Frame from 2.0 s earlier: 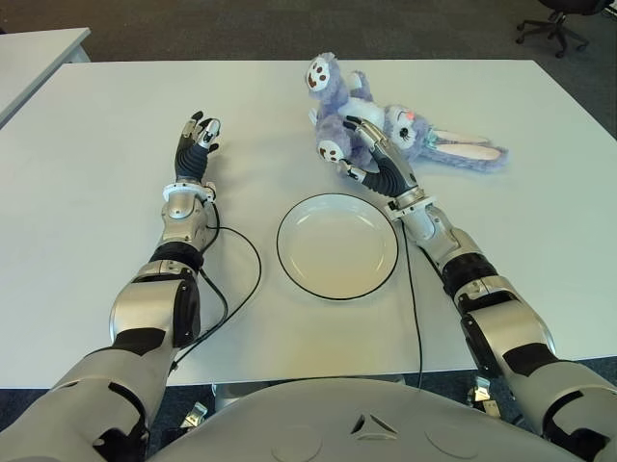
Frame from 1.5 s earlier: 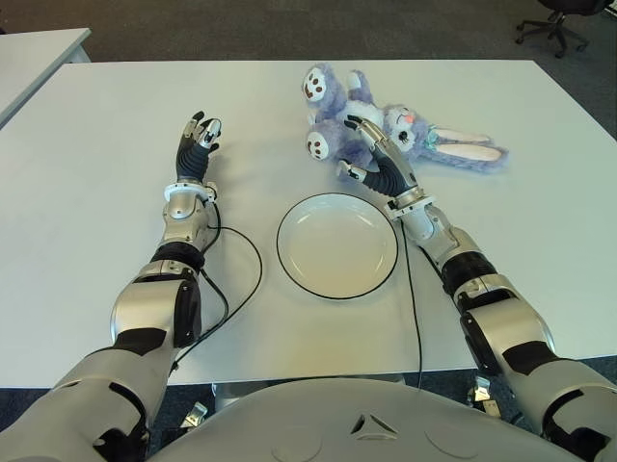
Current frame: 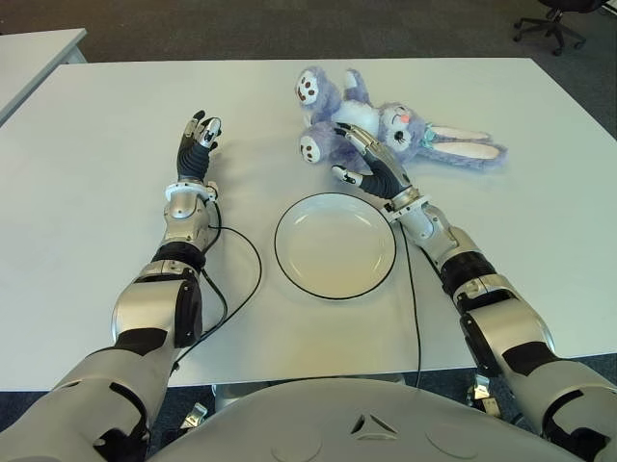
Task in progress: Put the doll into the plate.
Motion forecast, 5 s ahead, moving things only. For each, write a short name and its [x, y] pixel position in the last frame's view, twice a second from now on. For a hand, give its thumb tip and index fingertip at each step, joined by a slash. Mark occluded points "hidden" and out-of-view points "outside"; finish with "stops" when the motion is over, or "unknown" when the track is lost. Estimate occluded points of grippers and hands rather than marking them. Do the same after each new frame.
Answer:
purple plush bunny doll: [376, 126] [376, 126] [373, 125] [367, 125] [363, 125] stops
white plate with dark rim: [335, 246] [335, 246] [332, 246] [328, 246] [325, 246] stops
right robot hand: [334, 168]/[335, 130] [334, 166]/[334, 127] [340, 155]/[344, 113] [342, 148]/[350, 103] [338, 147]/[348, 100] [335, 147]/[345, 99] [330, 151]/[335, 106] [326, 156]/[327, 116] [324, 158]/[325, 116] stops

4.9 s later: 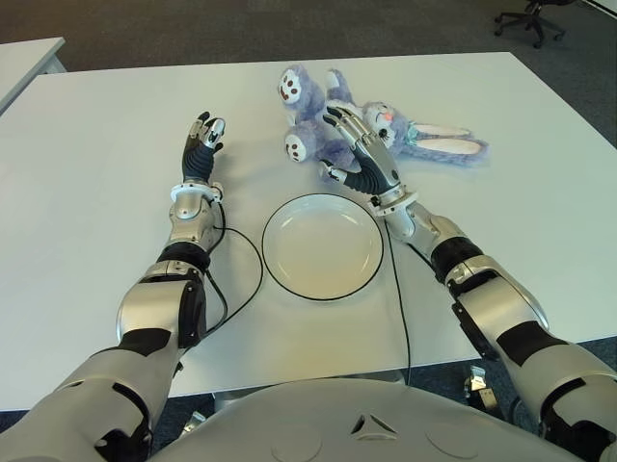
white plate with dark rim: [322, 246] [322, 246] [320, 247] [316, 250] [310, 254] [307, 256] [304, 258] [302, 260] [301, 262] stops
right robot hand: [322, 162]/[323, 117] [320, 163]/[320, 118] [316, 163]/[316, 118] [307, 165]/[307, 120] [298, 169]/[297, 122] [292, 172]/[292, 125] [287, 174]/[286, 127] [286, 173]/[283, 130] [292, 166]/[284, 131] [299, 158]/[286, 133] [305, 152]/[289, 138]

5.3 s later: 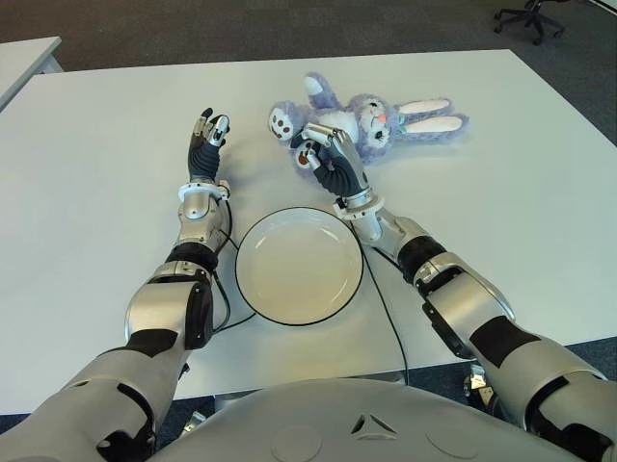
purple plush bunny doll: [350, 125] [350, 125] [350, 125] [350, 125] [351, 125] [352, 125] [355, 124] [359, 124] [363, 125] [367, 126] [373, 129]
left robot hand: [225, 117]/[210, 109] [225, 117]/[210, 109] [225, 117]/[210, 109] [224, 117]/[210, 109] [224, 117]/[209, 109] [224, 117]/[211, 109] [225, 117]/[212, 109] [223, 118]/[209, 109] [220, 118]/[207, 109] [216, 117]/[204, 109] [211, 116]/[199, 109]
right robot hand: [309, 150]/[292, 143] [310, 150]/[293, 142] [311, 150]/[294, 142] [310, 151]/[296, 142] [309, 153]/[298, 142] [312, 151]/[302, 139] [318, 148]/[309, 136] [324, 144]/[316, 131] [335, 140]/[328, 125] [353, 133]/[347, 117] [367, 132]/[362, 113]

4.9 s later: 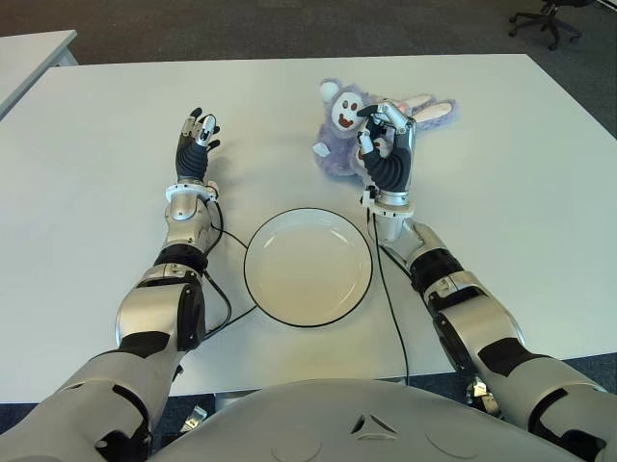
purple plush bunny doll: [371, 128] [381, 132] [388, 136] [397, 144] [401, 148] [404, 152] [406, 155] [399, 155] [394, 153] stops
left robot hand: [211, 116]/[200, 109] [209, 115]/[198, 108] [207, 115]/[197, 107] [206, 115]/[195, 107] [203, 114]/[192, 107] [200, 114]/[190, 107] [197, 114]/[187, 107] stops
right robot hand: [363, 132]/[358, 114] [381, 131]/[378, 113] [400, 135]/[397, 116] [420, 144]/[420, 124] [428, 149]/[428, 129] [432, 153]/[433, 134] [436, 158]/[438, 138] [431, 156]/[431, 133] [416, 154]/[440, 103] [405, 155]/[460, 77] [401, 154]/[463, 71]

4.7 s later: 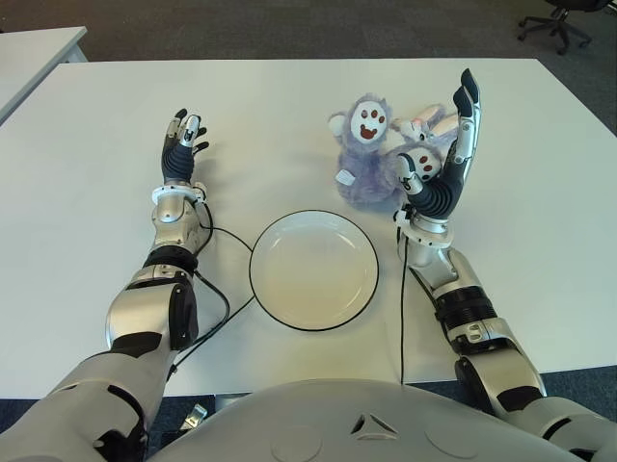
purple plush bunny doll: [391, 153] [390, 152] [388, 151] [380, 146] [372, 142] [368, 140] [366, 140] [365, 140] [367, 143] [368, 146] [368, 148]
white plate with dark rim: [314, 271] [313, 271] [312, 270] [308, 265] [306, 261] stops
right robot hand: [403, 155]/[467, 71] [400, 153]/[461, 70] [397, 152]/[455, 70] [388, 140]/[435, 64] [381, 133]/[420, 64] [374, 130]/[409, 64] [371, 131]/[399, 67] [368, 132]/[387, 73] [363, 138]/[368, 98] [357, 145]/[350, 124] [352, 149]/[342, 135]

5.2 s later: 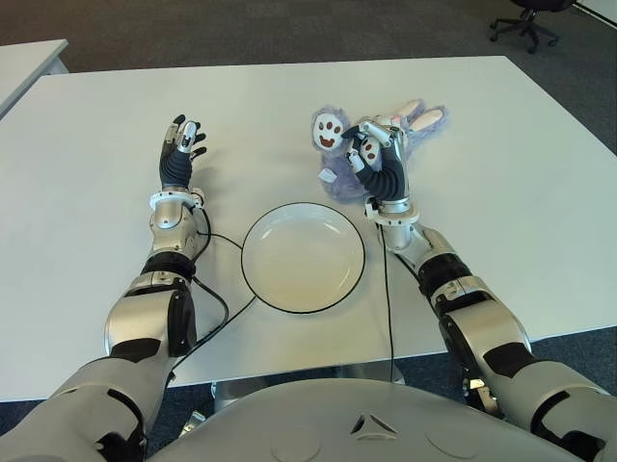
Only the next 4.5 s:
purple plush bunny doll: [368, 149] [369, 149] [370, 148] [371, 148] [372, 147] [374, 147] [377, 146] [379, 145] stops
right robot hand: [351, 150]/[342, 136] [352, 150]/[344, 135] [355, 149]/[347, 134] [357, 148]/[350, 132] [359, 147]/[352, 130] [362, 146]/[355, 129] [366, 144]/[359, 127] [369, 143]/[362, 125] [372, 141]/[367, 124] [374, 140]/[368, 122]

